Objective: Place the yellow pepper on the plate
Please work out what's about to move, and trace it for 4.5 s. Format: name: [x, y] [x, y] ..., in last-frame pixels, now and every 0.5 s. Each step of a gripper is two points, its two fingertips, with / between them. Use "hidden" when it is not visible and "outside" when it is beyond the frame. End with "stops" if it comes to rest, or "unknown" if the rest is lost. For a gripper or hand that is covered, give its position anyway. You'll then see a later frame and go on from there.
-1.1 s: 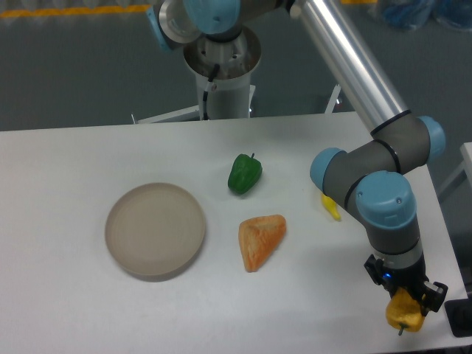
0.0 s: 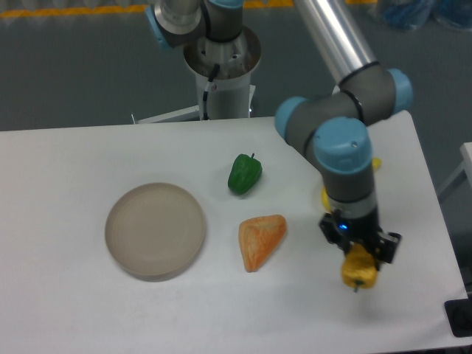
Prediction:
yellow pepper: [359, 266] [265, 232] [205, 219] [164, 214] [164, 219] [167, 221] stops
gripper: [376, 263]/[362, 258] [276, 225]/[262, 223] [195, 213]/[182, 212] [171, 212]/[159, 209] [174, 216]/[163, 212] [177, 217]/[165, 213] [186, 219]/[154, 209] [226, 212]/[189, 202] [334, 204]/[293, 194] [366, 221]/[324, 208]

